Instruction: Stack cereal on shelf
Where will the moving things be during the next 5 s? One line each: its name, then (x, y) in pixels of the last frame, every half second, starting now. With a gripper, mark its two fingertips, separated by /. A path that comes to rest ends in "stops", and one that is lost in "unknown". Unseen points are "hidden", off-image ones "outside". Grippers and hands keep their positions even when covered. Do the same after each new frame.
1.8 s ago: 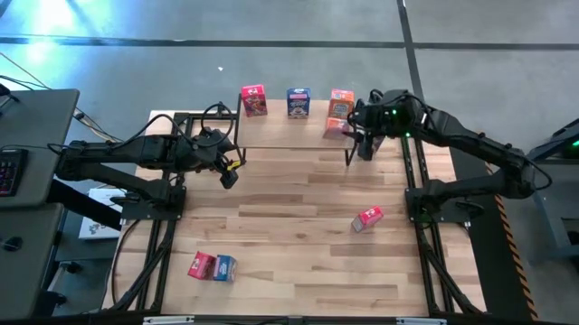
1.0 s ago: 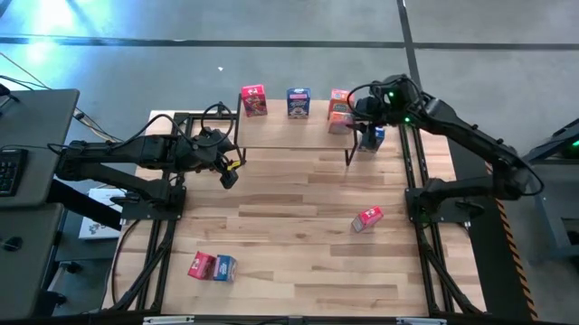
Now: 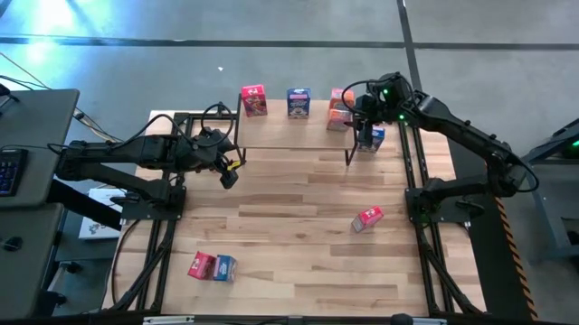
robot's left gripper: (238, 147)/(245, 161) (238, 147)/(245, 161) (238, 147)/(245, 161) (238, 147)/(245, 161) (238, 147)/(245, 161) (238, 147)/(246, 160) (243, 155)/(250, 168) (244, 165)/(249, 176) (240, 187)/(244, 195) (235, 216)/(242, 225) (233, 225)/(241, 234)
robot's right gripper: (345, 123)/(347, 113) (344, 122)/(347, 110) (345, 119)/(349, 106) (347, 115)/(351, 102) (347, 126)/(351, 112) (344, 151)/(346, 136) (346, 165)/(349, 150) (346, 168)/(348, 152) stops

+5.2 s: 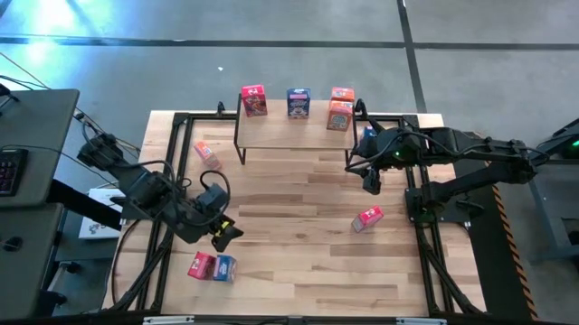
robot's left gripper: (235, 223)/(243, 233) (236, 219)/(245, 231) (229, 225)/(242, 236) (226, 237)/(241, 246) (223, 248)/(239, 257) (212, 252)/(230, 259) (211, 254)/(229, 260) (213, 253)/(231, 258) (222, 260)/(239, 267) (222, 261)/(240, 268) (213, 257)/(231, 264)

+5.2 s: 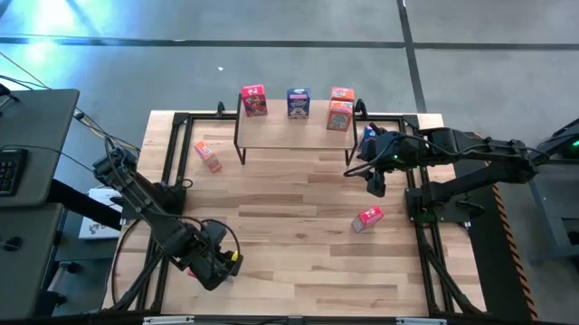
blue cereal box: (224, 268) hidden hidden hidden hidden hidden (273, 212) (279, 190) (273, 184) (271, 189) (270, 191)
robot's left gripper: (213, 257)/(231, 264) (214, 260)/(232, 266) (215, 262)/(230, 267) (217, 264)/(226, 268) (228, 260)/(235, 265) (249, 236)/(255, 243) (266, 204)/(269, 212) (272, 182)/(274, 190) (267, 177)/(268, 186) (267, 183)/(266, 192) (268, 187)/(267, 195)
robot's right gripper: (354, 173)/(357, 159) (354, 173)/(357, 159) (354, 173)/(357, 159) (354, 173)/(357, 159) (354, 173)/(357, 159) (354, 173)/(357, 159) (354, 173)/(357, 159) (354, 173)/(357, 158) (347, 175)/(349, 160) stops

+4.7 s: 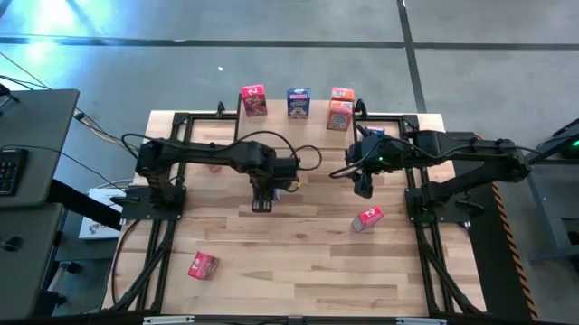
robot's left gripper: (267, 186)/(267, 194) (268, 187)/(267, 195) (272, 187)/(271, 196) (273, 187)/(271, 197) (272, 188)/(270, 200) (271, 185)/(270, 197) (265, 174)/(264, 187) (248, 161)/(249, 175) (241, 159)/(243, 173) stops
robot's right gripper: (343, 175)/(345, 160) (343, 175)/(346, 160) (343, 175)/(346, 160) (343, 175)/(346, 160) (343, 175)/(346, 160) (342, 175)/(345, 160) (337, 182)/(339, 167) (323, 186)/(323, 171) (298, 185)/(298, 170) (283, 190)/(283, 175) (279, 197)/(280, 183)

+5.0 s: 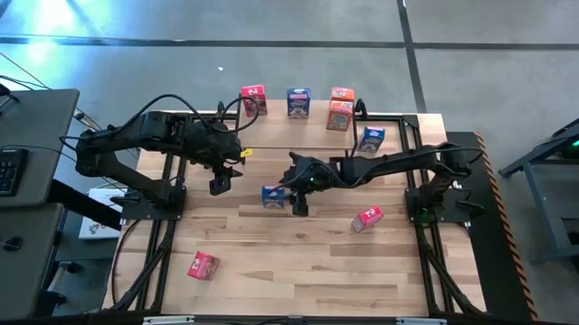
blue cereal box: (273, 197) (273, 197) (273, 197) (273, 197) (273, 197) (276, 190) (286, 167) (296, 137) (301, 122) (299, 114) (299, 115)
robot's right gripper: (279, 197)/(280, 183) (277, 198)/(278, 184) (277, 199)/(278, 185) (277, 201)/(278, 188) (277, 199)/(278, 190) (281, 192)/(282, 182) (292, 168)/(293, 159) (304, 139)/(306, 129) (310, 126)/(312, 116) (309, 117)/(310, 106) (306, 114)/(306, 105)

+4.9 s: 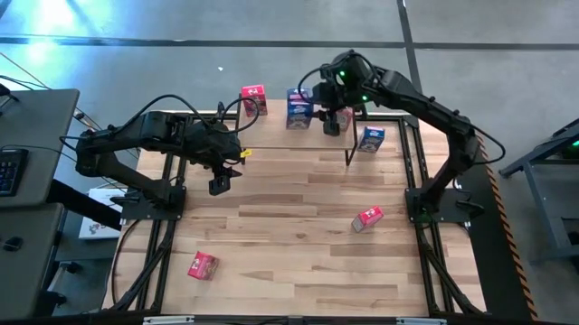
robot's left gripper: (240, 160)/(241, 174) (240, 160)/(241, 174) (240, 160)/(241, 174) (240, 160)/(241, 174) (240, 160)/(241, 174) (240, 160)/(241, 174) (240, 160)/(241, 174) (240, 160)/(241, 174) (240, 166)/(238, 180) (243, 168)/(242, 182) (250, 167)/(249, 181)
robot's right gripper: (306, 115)/(306, 105) (304, 113)/(304, 104) (304, 113)/(304, 104) (304, 115)/(304, 106) (303, 115)/(303, 107) (304, 115)/(304, 106) (304, 117)/(305, 104) (306, 111)/(307, 96) (315, 113)/(315, 97) (332, 132)/(331, 115) (346, 145)/(345, 126)

